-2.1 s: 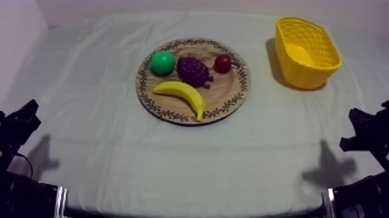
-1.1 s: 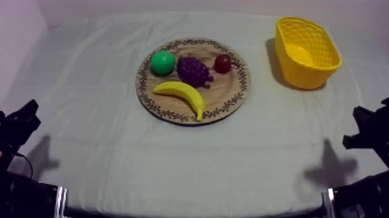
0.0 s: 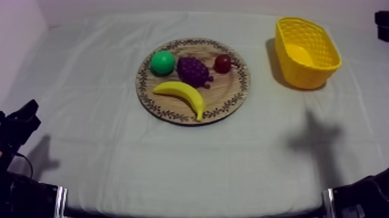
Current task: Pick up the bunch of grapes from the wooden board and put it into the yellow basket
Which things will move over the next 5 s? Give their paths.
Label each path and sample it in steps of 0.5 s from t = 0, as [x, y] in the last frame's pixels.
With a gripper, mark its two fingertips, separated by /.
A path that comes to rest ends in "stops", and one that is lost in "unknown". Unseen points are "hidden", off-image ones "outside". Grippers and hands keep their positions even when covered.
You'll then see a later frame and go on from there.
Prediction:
robot's right gripper: [379, 18]/[379, 18] outside outside outside outside outside [202, 2]/[202, 1] [201, 8]/[202, 8] [201, 34]/[202, 34] [183, 41]/[213, 37] [172, 44]/[218, 36]

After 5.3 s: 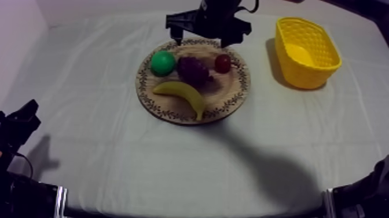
purple bunch of grapes: [194, 71] [194, 71] [194, 71] [194, 71] [195, 72] [208, 67] [226, 60] [245, 52] [280, 49] [318, 43] [326, 12]
robot's right gripper: [176, 50]/[220, 42] [177, 65]/[215, 56] [176, 77]/[211, 66] [175, 78]/[210, 68] [180, 77]/[205, 69] [181, 78]/[204, 70] [187, 68]/[211, 59] [210, 56]/[236, 45] [269, 63]/[293, 51] [300, 43]/[325, 39] [310, 4]/[334, 6]

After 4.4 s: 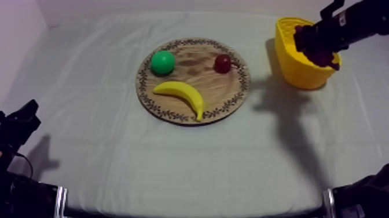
purple bunch of grapes: [317, 49] [324, 18] [322, 12] [315, 30] [312, 44] [307, 50] [305, 53] stops
robot's right gripper: [296, 50]/[321, 44] [309, 11]/[333, 12] outside [299, 30]/[320, 32] [294, 46]/[315, 47] [291, 46]/[318, 47] [290, 40]/[321, 41] [304, 37]/[319, 38] [324, 42]/[326, 42] [342, 68]/[343, 68] [351, 106]/[352, 106]

